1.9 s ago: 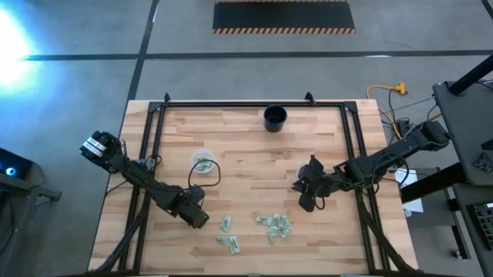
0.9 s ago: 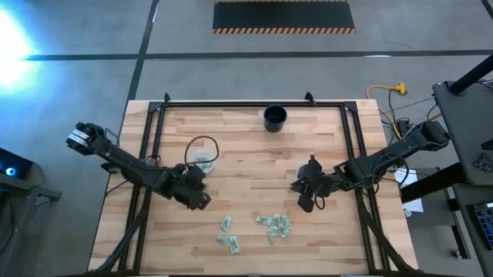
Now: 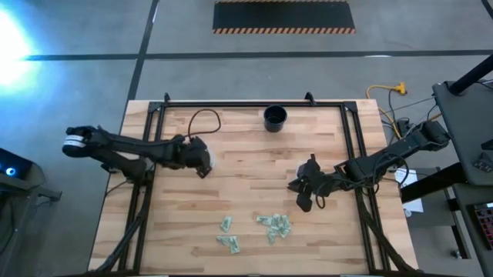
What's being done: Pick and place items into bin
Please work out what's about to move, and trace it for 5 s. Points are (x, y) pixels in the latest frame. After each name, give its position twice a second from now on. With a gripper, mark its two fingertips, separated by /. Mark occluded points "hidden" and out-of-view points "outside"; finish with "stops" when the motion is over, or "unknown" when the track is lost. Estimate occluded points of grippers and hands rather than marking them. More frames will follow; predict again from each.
robot's left gripper: (200, 153)/(200, 154) (199, 152)/(200, 152) (200, 151)/(202, 153) (204, 158)/(208, 162) (212, 161)/(215, 165) (218, 171)/(220, 175) (222, 190)/(222, 195) (220, 194)/(220, 200) (211, 212)/(211, 218) (219, 223)/(219, 229) (219, 223)/(221, 227)
robot's right gripper: (288, 187)/(288, 185) (288, 187)/(288, 185) (288, 187)/(288, 185) (285, 197)/(285, 195) (269, 220)/(269, 217) (262, 227)/(262, 219) (261, 225)/(262, 216) (261, 224)/(262, 216) (262, 219)/(262, 219) (266, 207)/(266, 207) (297, 181)/(297, 181)

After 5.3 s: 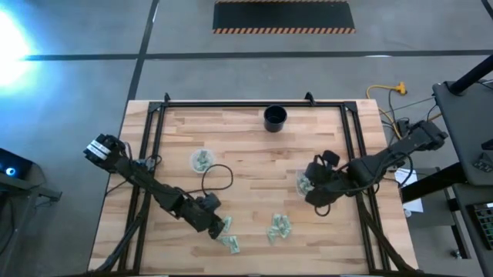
robot's left gripper: (221, 222)/(224, 225) (220, 215)/(224, 218) (223, 214)/(226, 217) (227, 218)/(231, 221) (227, 219)/(231, 222) (224, 219)/(233, 226) (221, 218)/(230, 225) (223, 221)/(232, 228) (223, 222)/(227, 225) (226, 222)/(227, 223) (231, 213)/(231, 213)
robot's right gripper: (307, 176)/(307, 176) (315, 175)/(315, 175) (310, 178)/(310, 178) (307, 181)/(310, 176) (305, 184)/(307, 178) (305, 191)/(306, 185) (305, 203)/(305, 196) (304, 203)/(304, 197) (300, 216)/(300, 211) (294, 227)/(293, 223) (289, 235)/(289, 231)

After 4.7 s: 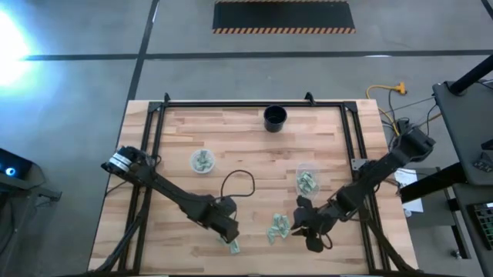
small green packet: (284, 231) (284, 231) (284, 231) (284, 231) (284, 231) (283, 231) (283, 231) hidden hidden hidden (305, 193)
robot's left gripper: (227, 221)/(228, 221) (230, 202)/(230, 202) (207, 166)/(207, 166) (202, 157)/(202, 157) (201, 158)/(201, 158) (202, 154)/(208, 159) (206, 147)/(212, 152) (208, 147)/(214, 152) (210, 161)/(214, 168) (216, 197)/(216, 206) (214, 217)/(213, 227)
robot's right gripper: (292, 234)/(291, 230) (289, 234)/(288, 230) (283, 236)/(282, 230) (284, 239)/(281, 228) (285, 240)/(282, 229) (287, 236)/(284, 225) (287, 238)/(284, 227) (282, 234)/(281, 227) (280, 232)/(280, 232) (284, 221)/(284, 221) (305, 194)/(305, 194)

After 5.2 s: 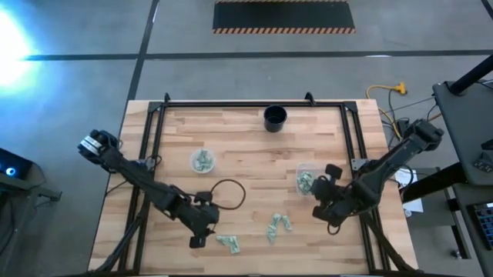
robot's left gripper: (216, 222)/(215, 232) (217, 225)/(217, 234) (217, 230)/(216, 240) (222, 232)/(220, 241) (224, 235)/(221, 245) (222, 234)/(221, 239) (223, 234)/(223, 235) (224, 211)/(224, 211) (206, 179)/(206, 179) (198, 156)/(198, 156) (201, 153)/(202, 156)
robot's right gripper: (311, 189)/(311, 189) (314, 184)/(314, 184) (311, 182)/(312, 181) (308, 186)/(311, 181) (302, 192)/(303, 185) (301, 195)/(302, 189) (303, 208)/(303, 204) (301, 224)/(301, 220) (295, 237)/(295, 233) (293, 239)/(294, 233) (289, 235)/(290, 228)

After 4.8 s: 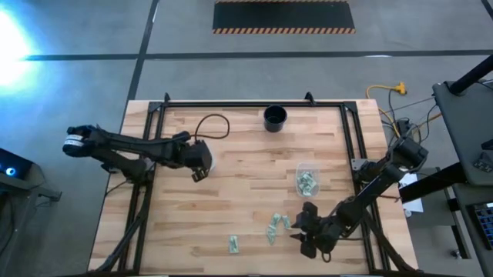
small green packet: (287, 222) (287, 222) (287, 222) (287, 222) (287, 221) (288, 219) (289, 218) (297, 207) (308, 195) (312, 190) (313, 188)
robot's left gripper: (200, 155)/(201, 155) (200, 153)/(203, 159) (210, 159)/(212, 165) (218, 168)/(219, 175) (219, 171)/(221, 177) (220, 205)/(219, 212) (228, 232)/(225, 239) (233, 237)/(229, 243) (236, 240)/(231, 245) stops
robot's right gripper: (290, 236)/(291, 228) (288, 232)/(289, 225) (287, 230)/(288, 222) (287, 230)/(287, 222) (287, 227)/(288, 220) (288, 223)/(288, 223) (287, 223)/(287, 223) (296, 207)/(296, 207) (306, 198)/(306, 198) (311, 192)/(311, 192) (313, 190)/(313, 190)

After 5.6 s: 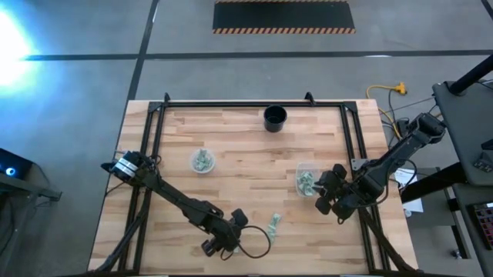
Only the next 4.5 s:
small green packet: (233, 245) (233, 245) (233, 245) (236, 245) (240, 221) hidden hidden hidden (206, 161) (205, 161)
robot's left gripper: (238, 237)/(229, 246) (237, 237)/(228, 245) (235, 239)/(228, 245) (234, 240)/(233, 241) (240, 216)/(240, 216) (219, 170)/(219, 170) (200, 158)/(200, 159) (196, 158)/(196, 160) (198, 153)/(201, 160) (201, 146)/(205, 153)
robot's right gripper: (312, 187)/(314, 184) (306, 194)/(308, 188) (303, 197)/(304, 192) (305, 201)/(306, 197) (303, 210)/(303, 206) (292, 216)/(293, 212) (285, 222)/(285, 217) (279, 230)/(279, 222) (273, 237)/(274, 228) (273, 236)/(274, 229)

